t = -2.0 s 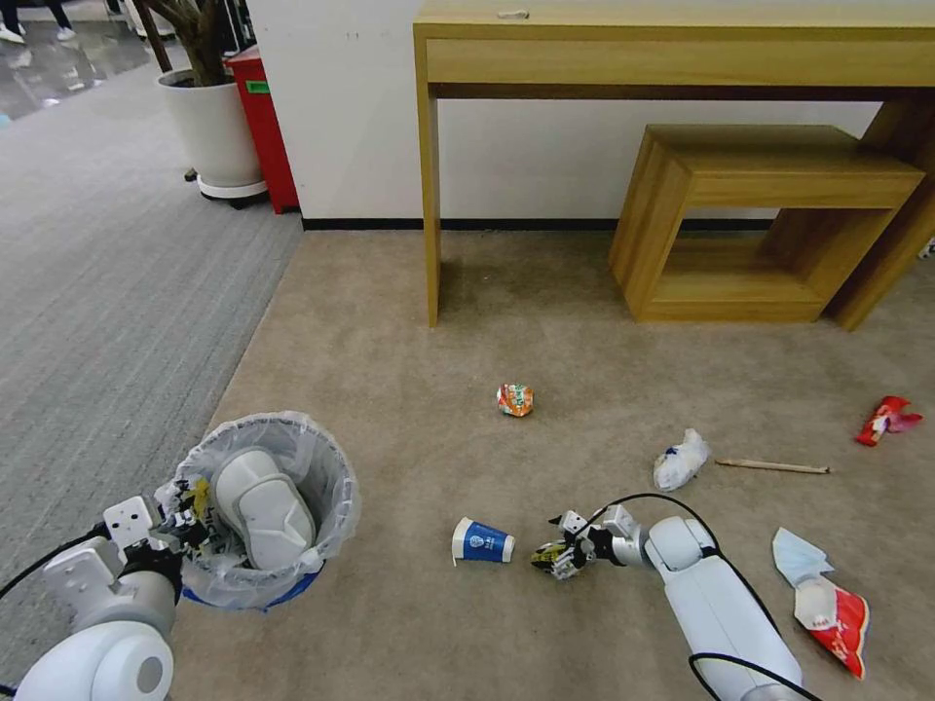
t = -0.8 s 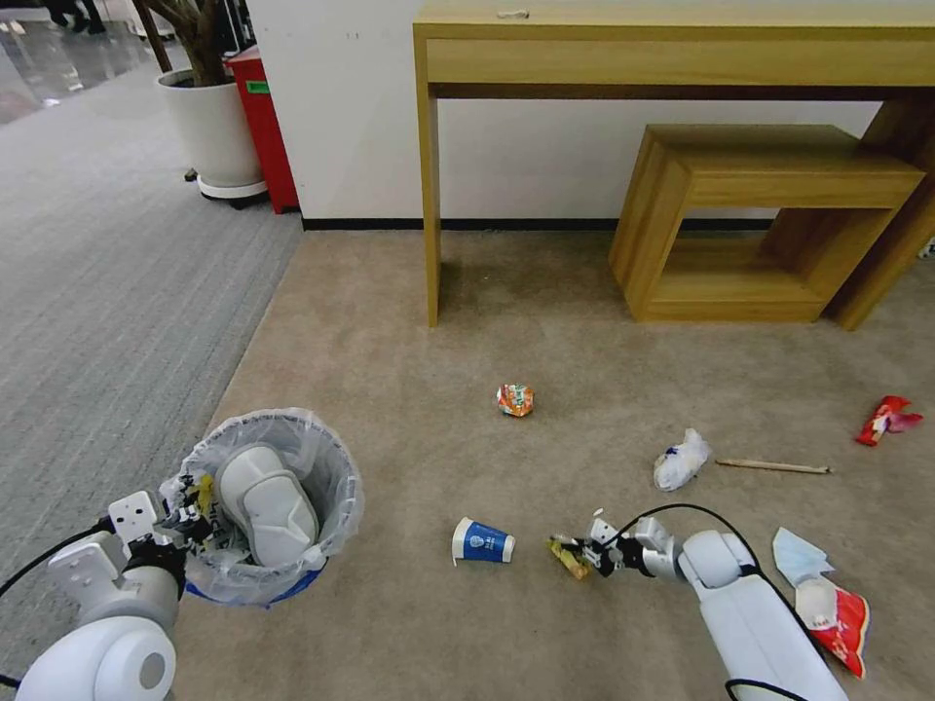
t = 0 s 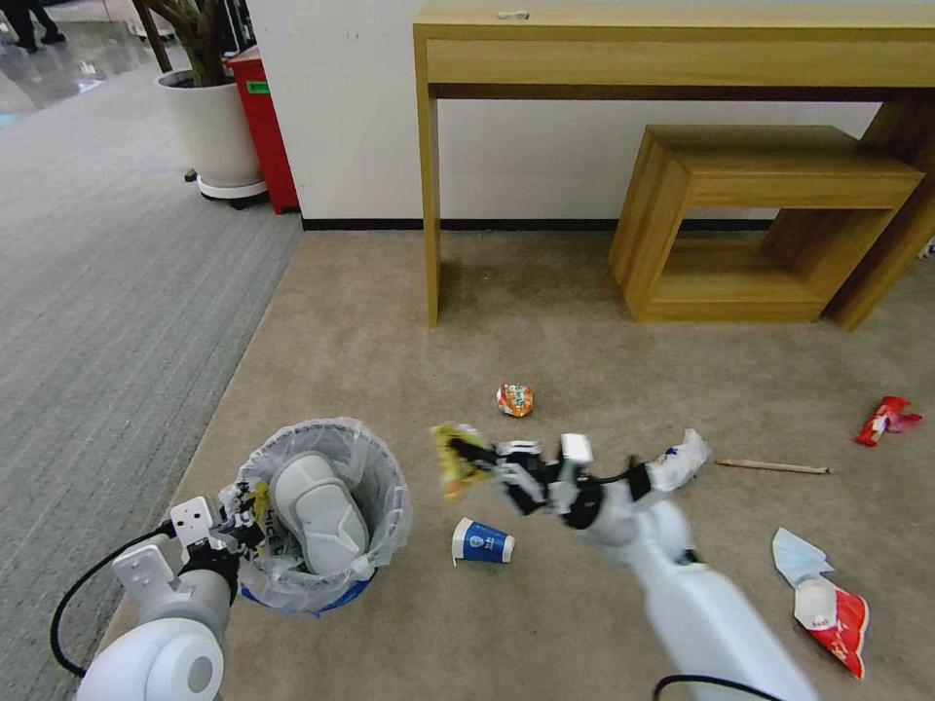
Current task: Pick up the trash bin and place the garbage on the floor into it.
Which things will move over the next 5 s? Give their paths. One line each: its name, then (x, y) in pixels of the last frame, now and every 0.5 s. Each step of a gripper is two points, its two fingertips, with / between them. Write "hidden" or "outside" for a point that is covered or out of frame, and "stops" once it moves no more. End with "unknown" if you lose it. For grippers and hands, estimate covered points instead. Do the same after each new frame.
blue trash bin with plastic liner: (320, 517) (330, 509) (342, 504) (319, 505) (307, 504) (298, 502) (302, 501) (302, 501) (307, 505) (312, 510) (314, 511)
yellow snack wrapper: (460, 459) (389, 487) (383, 521) (347, 550) (337, 549) (329, 548) (333, 546) (334, 546) (338, 550) (342, 555) (343, 556)
blue and white paper cup: (482, 542) (482, 542) (482, 542) (482, 542) (482, 542) (482, 542) (482, 542) (483, 540) (443, 505) (395, 465) (342, 461)
robot's left gripper: (252, 504)/(252, 504) (264, 493)/(264, 493) (281, 490)/(282, 490) (234, 488)/(234, 488) (228, 491)/(228, 491) (226, 491)/(226, 491) (230, 491)/(231, 490) (231, 491)/(232, 491) (234, 490)/(235, 490) (241, 498)/(242, 498) (244, 498)/(245, 498)
robot's right gripper: (440, 445)/(440, 445) (374, 472)/(374, 472) (383, 459)/(377, 479) (487, 405)/(457, 441) (542, 477)/(515, 521) (512, 514)/(491, 561) (501, 530)/(483, 565) (499, 542)/(493, 553) (494, 524)/(492, 528) (444, 422)/(442, 426) (361, 474)/(359, 479)

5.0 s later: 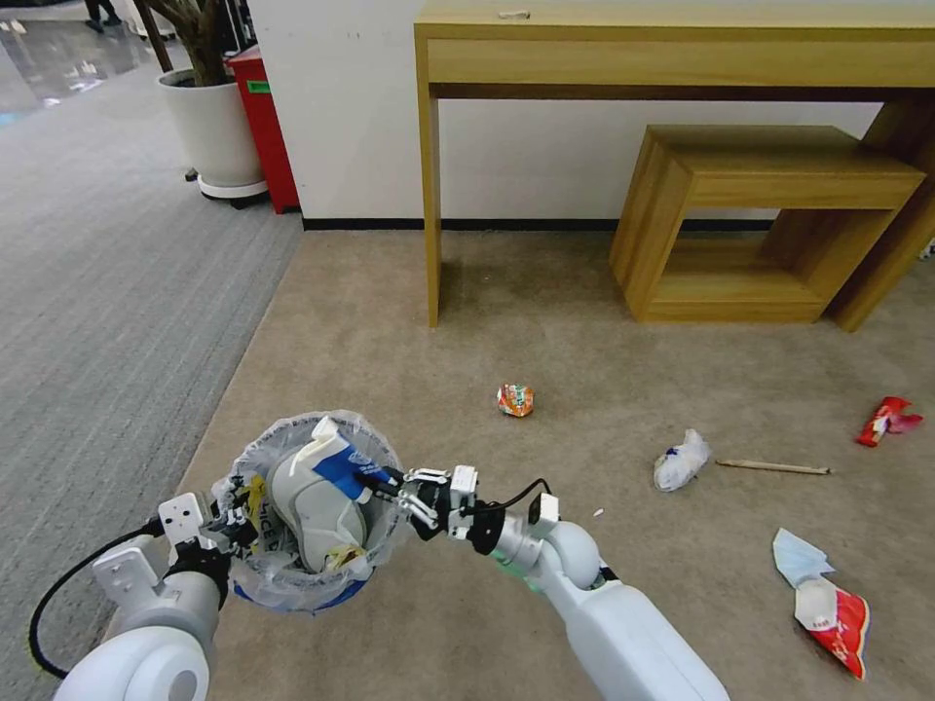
blue trash bin with plastic liner: (314, 511) (317, 505) (316, 502) (297, 505) (271, 501) (262, 502) (262, 502) (263, 499) (264, 498) (266, 495) (260, 491)
blue and white paper cup: (342, 461) (339, 488) (326, 530) (310, 531) (285, 527) (274, 529) (275, 530) (276, 527) (278, 526) (280, 523) (275, 518)
crumpled white plastic bag: (681, 461) (681, 461) (681, 461) (681, 461) (681, 461) (681, 461) (681, 461) (687, 476) (713, 548) (747, 631) (744, 624)
crushed orange can: (514, 400) (514, 400) (514, 400) (514, 400) (514, 400) (514, 400) (514, 400) (516, 410) (524, 461) (535, 524) (533, 518)
robot's left gripper: (244, 498)/(245, 498) (247, 494)/(248, 493) (243, 490)/(244, 490) (229, 496)/(230, 496) (195, 497)/(195, 497) (186, 497)/(187, 497) (188, 497)/(189, 497) (188, 495)/(189, 495) (191, 494)/(192, 493) (191, 492)/(192, 492) (186, 487)/(187, 487)
robot's right gripper: (361, 474)/(359, 479) (371, 473)/(359, 500) (446, 399)/(410, 441) (658, 376)/(600, 381) (752, 401)/(681, 400) (760, 406)/(687, 404) (756, 404)/(684, 402) stops

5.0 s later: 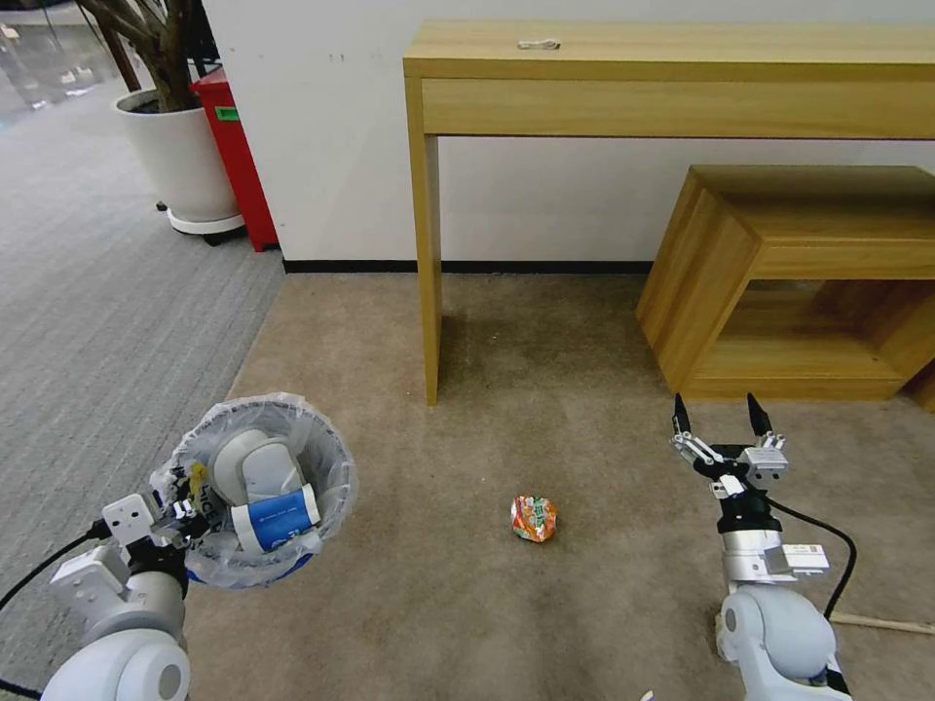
blue trash bin with plastic liner: (260, 491) (261, 490) (263, 489) (266, 487) (266, 485) (263, 486) (263, 490) (266, 492) (268, 490) (276, 494) (292, 504)
blue and white paper cup: (275, 518) (277, 518) (279, 517) (280, 515) (280, 513) (279, 514) (278, 518) (280, 519) (283, 518) (290, 522) (306, 531)
crumpled white plastic bag: (744, 624) (720, 602) (696, 580) (637, 545) (628, 541) (627, 540) (627, 540) (627, 541) (627, 539) (587, 476) (483, 391)
crushed orange can: (533, 518) (510, 516) (487, 513) (434, 514) (427, 514) stops
robot's left gripper: (186, 487)/(187, 487) (187, 486)/(187, 486) (189, 486)/(190, 485) (193, 484)/(193, 484) (193, 482)/(193, 482) (188, 483)/(189, 483) (188, 485)/(189, 485) (194, 486)/(195, 486) (195, 487)/(196, 487) (198, 487)/(199, 487) (226, 499)/(227, 499)
robot's right gripper: (751, 398)/(679, 398) (751, 398)/(679, 398) (752, 399)/(680, 398) (757, 398)/(684, 398) (741, 409)/(671, 406) (645, 495)/(592, 485) (637, 513)/(586, 504) (654, 530)/(608, 523) (646, 538)/(626, 536) (606, 477)/(606, 477) (486, 381)/(486, 381)

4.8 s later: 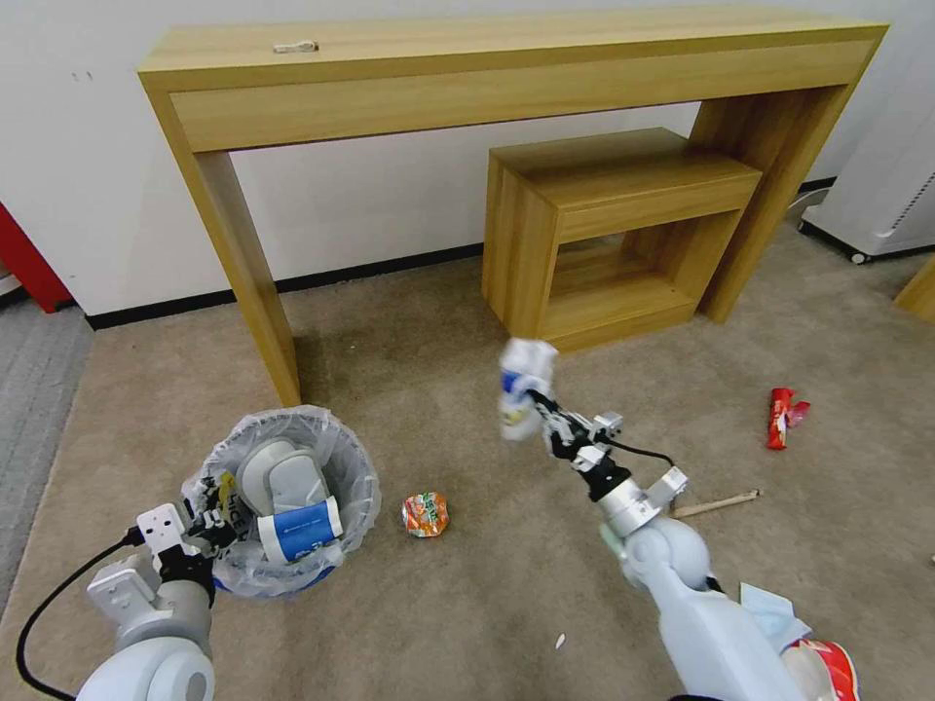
blue trash bin with plastic liner: (286, 502) (299, 505) (304, 504) (308, 503) (309, 502) (296, 498) (283, 494) (259, 501) (243, 507) (252, 508) (256, 508)
blue and white paper cup: (299, 530) (316, 533) (320, 533) (325, 533) (329, 533) hidden hidden hidden hidden hidden hidden
crumpled white plastic bag: (526, 388) (419, 394) (390, 414) (360, 434) (333, 457) (315, 490) (298, 524) (275, 529) (261, 533) (269, 534) (274, 535)
robot's left gripper: (214, 496)/(214, 496) (230, 499)/(230, 499) (239, 498)/(239, 498) (248, 493)/(249, 493) (246, 492)/(246, 492) (237, 489)/(238, 488) (212, 488)/(213, 488) (179, 501)/(180, 501) (171, 510)/(172, 509) (178, 508)/(179, 507) (183, 508)/(184, 507)
robot's right gripper: (539, 393)/(539, 393) (424, 398)/(424, 399) (352, 443)/(352, 443) (344, 459)/(343, 460) (363, 447)/(343, 470) (411, 418)/(375, 453) (565, 385)/(515, 389) (614, 422)/(561, 417) (548, 453)/(500, 451) (484, 494)/(439, 496) (461, 506)/(422, 510)

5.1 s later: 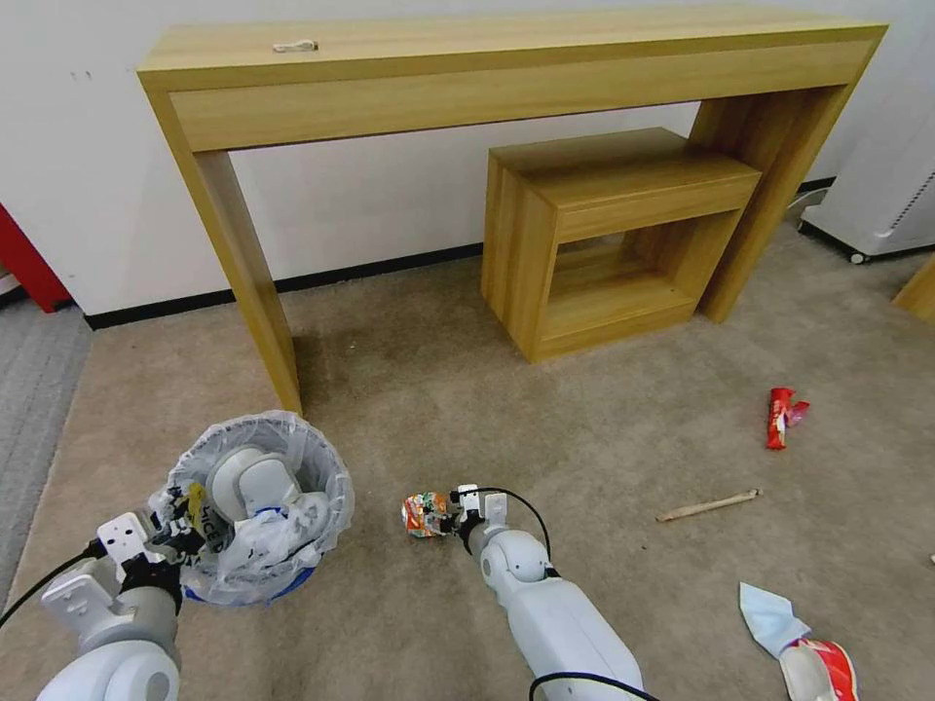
blue trash bin with plastic liner: (257, 508) (259, 509) (260, 510) (270, 514) (327, 518) (337, 518) (316, 517) (289, 507) (276, 497) (270, 491) (268, 489)
crumpled white plastic bag: (275, 535) (277, 535) (278, 536) (286, 540) (342, 546) (354, 548) (333, 547) (307, 534) (296, 523) (292, 517) (290, 516)
crushed orange can: (425, 514) (432, 504) (438, 499) (416, 450) (342, 405) (321, 474) (305, 523) (283, 520) (271, 511) (265, 506) (264, 504)
robot's left gripper: (184, 507)/(185, 507) (187, 506)/(188, 506) (189, 508)/(190, 508) (200, 511)/(201, 511) (257, 511)/(257, 511) (282, 509)/(282, 509) (250, 513)/(251, 513) (214, 506)/(215, 505) (205, 497)/(205, 497) (197, 489)/(197, 489) (197, 490)/(197, 490)
robot's right gripper: (462, 506)/(427, 509) (465, 504)/(445, 506) (460, 500)/(453, 501) (437, 439)/(433, 440) (374, 398)/(369, 401) (323, 435)/(313, 443) (379, 414)/(349, 443) (631, 347)/(577, 349) (761, 406)/(693, 404) stops

